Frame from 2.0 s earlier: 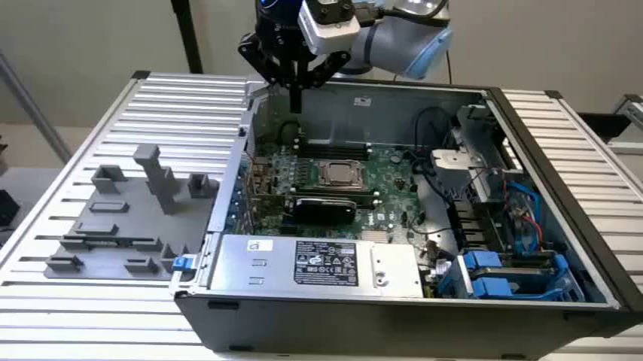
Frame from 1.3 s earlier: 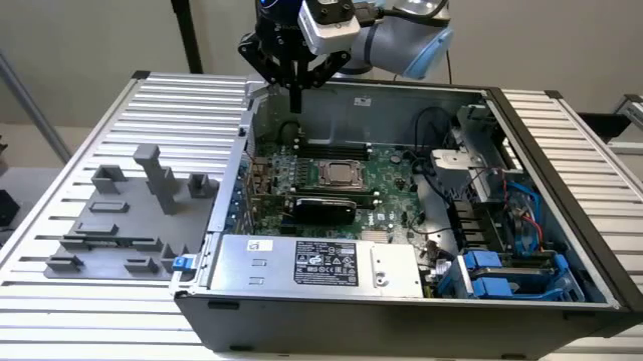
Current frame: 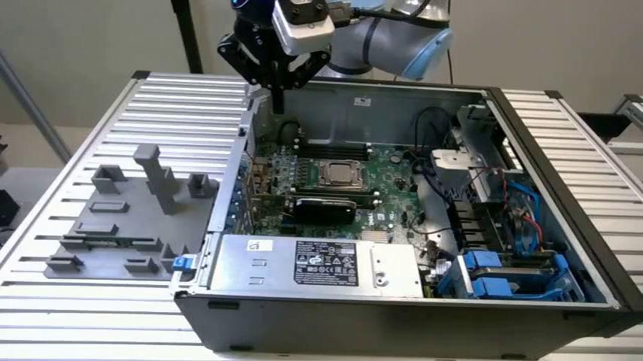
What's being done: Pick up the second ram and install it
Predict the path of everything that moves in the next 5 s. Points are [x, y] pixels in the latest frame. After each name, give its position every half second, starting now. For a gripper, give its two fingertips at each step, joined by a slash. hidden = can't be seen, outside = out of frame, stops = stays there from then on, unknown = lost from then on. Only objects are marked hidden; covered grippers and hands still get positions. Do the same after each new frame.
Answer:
gripper: [294, 98]/[294, 98] [278, 100]/[278, 100] [261, 102]/[261, 102] [244, 105]/[244, 105] [226, 108]/[226, 108] [208, 112]/[208, 112] [190, 117]/[190, 117] [171, 121]/[171, 121] [151, 125]/[151, 125] [131, 130]/[131, 130] [112, 136]/[112, 136]

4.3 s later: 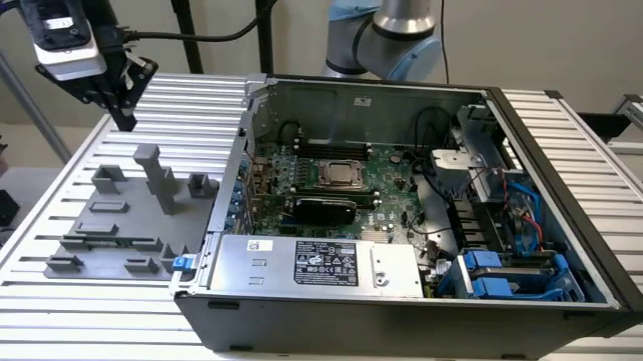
gripper: [139, 128]/[139, 128] [119, 133]/[119, 133] [103, 140]/[103, 140] [95, 147]/[95, 147] [89, 156]/[89, 156] [83, 164]/[83, 164] [78, 172]/[78, 172] [76, 177]/[76, 177] stops

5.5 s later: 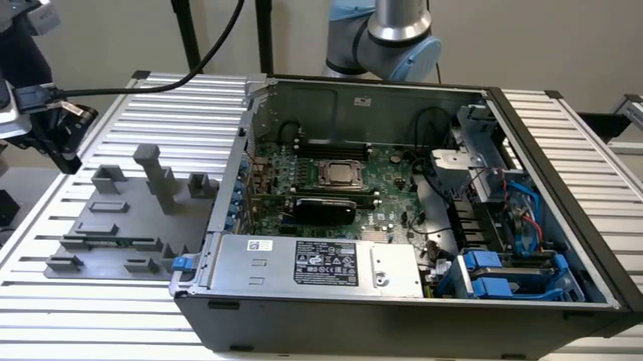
gripper: [78, 180]/[78, 180] [80, 182]/[80, 182] [81, 184]/[81, 184] [82, 187]/[81, 187] [82, 189]/[82, 189] [83, 191]/[83, 191] [84, 193]/[84, 193] [85, 195]/[85, 195] [86, 197]/[86, 197] stops

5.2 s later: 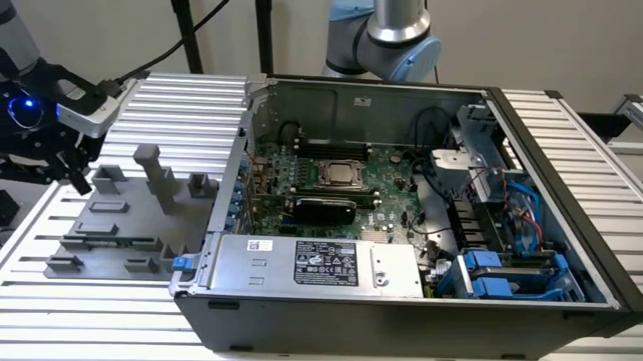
gripper: [88, 202]/[88, 202] [89, 204]/[89, 204] [90, 206]/[90, 206] [91, 208]/[91, 208] [92, 209]/[92, 209] [93, 211]/[93, 211] [94, 214]/[94, 214] [96, 216]/[96, 216] [101, 193]/[88, 240] [104, 193]/[90, 247] [106, 197]/[93, 251]

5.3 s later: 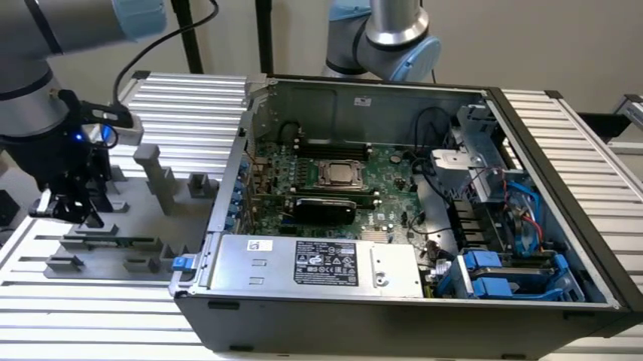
gripper: [107, 200]/[94, 253] [108, 205]/[97, 258] [110, 210]/[99, 264] [112, 215]/[101, 269] [115, 218]/[105, 271] [118, 220]/[108, 273] [120, 222]/[111, 275] [120, 248]/[119, 256] stops

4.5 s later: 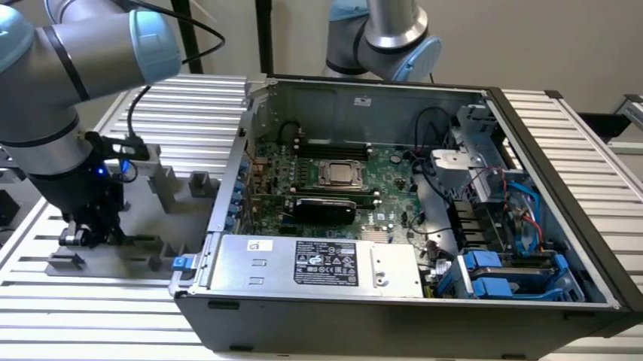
green RAM stick: [111, 242] [111, 242] [109, 239] [105, 234] [102, 228] [98, 223] [93, 215] [92, 205] [94, 195] [100, 183] [110, 170]
gripper: [120, 253]/[120, 253] [120, 253]/[120, 253] [120, 253]/[120, 253] [120, 252]/[120, 252] [116, 246]/[116, 246] [111, 238]/[111, 238] [106, 228]/[106, 228] [103, 218]/[103, 218] [108, 206]/[108, 206] [120, 192]/[120, 192] [136, 178]/[136, 178]

